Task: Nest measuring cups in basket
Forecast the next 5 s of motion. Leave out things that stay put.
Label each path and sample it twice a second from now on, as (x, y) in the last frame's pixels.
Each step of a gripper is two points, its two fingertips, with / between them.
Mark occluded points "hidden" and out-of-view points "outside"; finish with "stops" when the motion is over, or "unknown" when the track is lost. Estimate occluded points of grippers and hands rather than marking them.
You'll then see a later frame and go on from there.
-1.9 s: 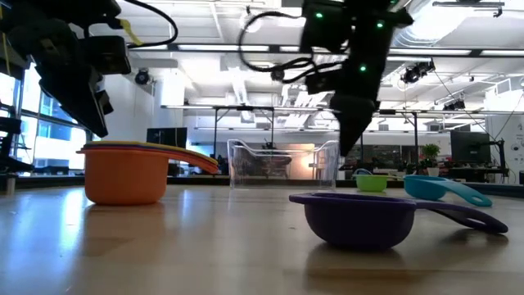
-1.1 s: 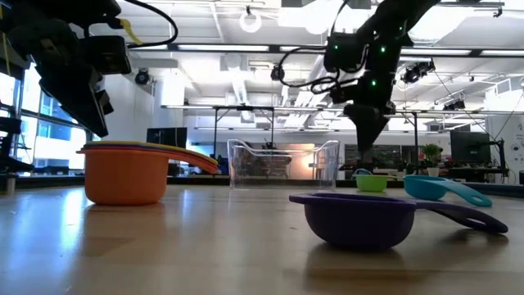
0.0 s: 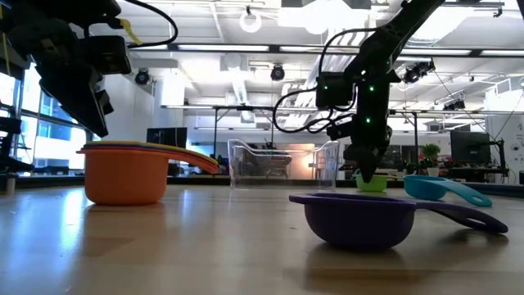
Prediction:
green measuring cup: (373, 183) (375, 176) (352, 142) (308, 100) (222, 37) (174, 69) (159, 98) (152, 121) (146, 138) (144, 146) (141, 154)
robot's left gripper: (105, 135)/(101, 131) (105, 135)/(101, 131) (104, 136)/(101, 131) (83, 146)/(83, 141) (48, 155)/(47, 150) (37, 163)/(36, 160) (47, 163)/(46, 161) stops
robot's right gripper: (366, 182)/(368, 179) (368, 172)/(368, 171) (365, 147)/(366, 147) (307, 89)/(307, 89) (220, 7)/(220, 7) (165, 49)/(165, 49) (135, 94)/(135, 94) (142, 108)/(143, 108) (139, 110)/(144, 106) (219, 108)/(220, 102) (301, 104)/(304, 98)

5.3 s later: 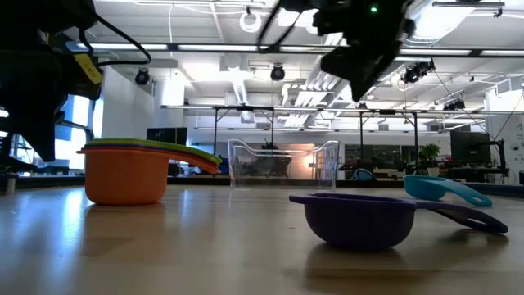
turquoise measuring cup: (440, 189) (440, 189) (440, 189) (440, 189) (440, 189) (431, 184) (337, 129) (262, 91) (215, 78) (168, 65) (153, 94)
robot's right gripper: (353, 100)/(357, 96) (405, 124)/(410, 121) (389, 145)/(394, 144) (396, 169)/(404, 165) (408, 190)/(414, 184) (410, 189)/(410, 188) (331, 141)/(331, 141) (239, 61)/(239, 61) (201, 6)/(201, 6) (159, 46)/(159, 46) (149, 99)/(149, 99)

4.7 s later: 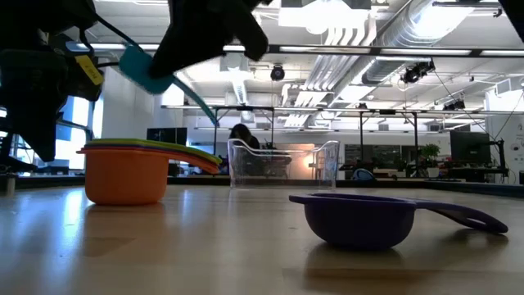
turquoise measuring cup: (156, 75) (152, 101) (152, 105) (155, 118) (154, 120) (149, 132) (143, 148) (141, 154) stops
robot's right gripper: (152, 74)/(152, 74) (148, 101)/(148, 101) (148, 104)/(148, 104) (150, 119)/(149, 118) (146, 116)/(145, 114) (146, 115)/(145, 114) (145, 116)/(143, 111) (159, 120)/(157, 115) (238, 147)/(233, 144) (311, 163)/(299, 161) (336, 206)/(322, 200)

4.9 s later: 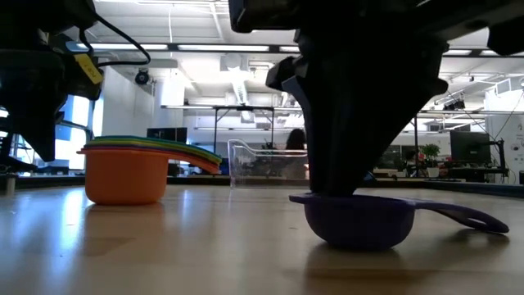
dark purple measuring cup: (377, 220) (381, 222) (261, 147) (169, 78) (151, 75) (153, 106) (151, 113) (149, 107) (149, 117) (148, 129) (145, 140)
robot's right gripper: (335, 200)/(321, 194) (328, 214)/(323, 212) (261, 170)/(261, 170) (157, 64)/(157, 64) (145, 61)/(145, 61) (148, 104)/(148, 104) (148, 118)/(148, 118) (140, 86)/(140, 86) (139, 105)/(139, 105) (135, 115)/(135, 115) (136, 116)/(135, 115)

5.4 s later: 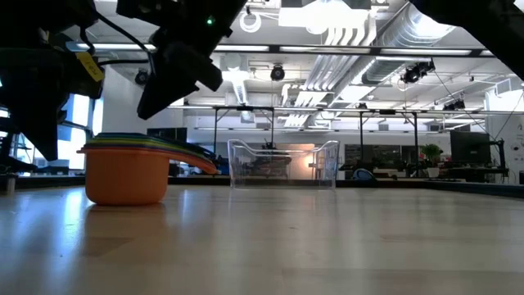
robot's left gripper: (53, 160)/(53, 157) (54, 160)/(53, 157) (54, 160)/(53, 157) (54, 160)/(53, 157) (55, 160)/(54, 157) (56, 159)/(55, 157) (60, 159)/(59, 156) (62, 159)/(61, 156) (69, 158)/(68, 156) (69, 158)/(68, 156) (47, 165)/(47, 163)
robot's right gripper: (140, 116)/(139, 112) (183, 136)/(181, 134) (196, 145)/(195, 144) (197, 140)/(195, 138) (194, 154)/(193, 154) (192, 170)/(191, 168) (203, 171)/(202, 169) (242, 176)/(240, 174) (298, 170)/(295, 169) (302, 162)/(299, 160) (290, 154)/(288, 154)

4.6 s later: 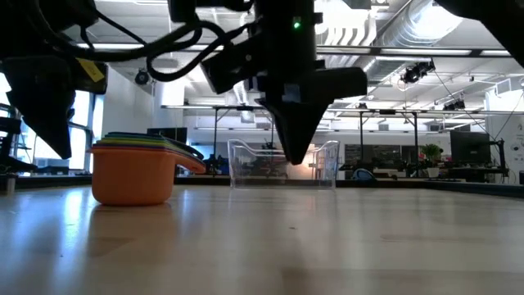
robot's left gripper: (69, 158)/(68, 156) (40, 173)/(40, 171) (29, 198)/(29, 198) (42, 192)/(41, 192) (49, 182)/(47, 181) (53, 171)/(53, 169) stops
robot's right gripper: (298, 162)/(295, 160) (289, 149)/(287, 149) (288, 147)/(287, 148) (270, 145)/(264, 150) (233, 146)/(217, 140) (187, 119)/(170, 115) (183, 118)/(164, 115) (187, 138)/(167, 134) (186, 149)/(166, 147) (189, 160)/(170, 158) (184, 165)/(167, 161)

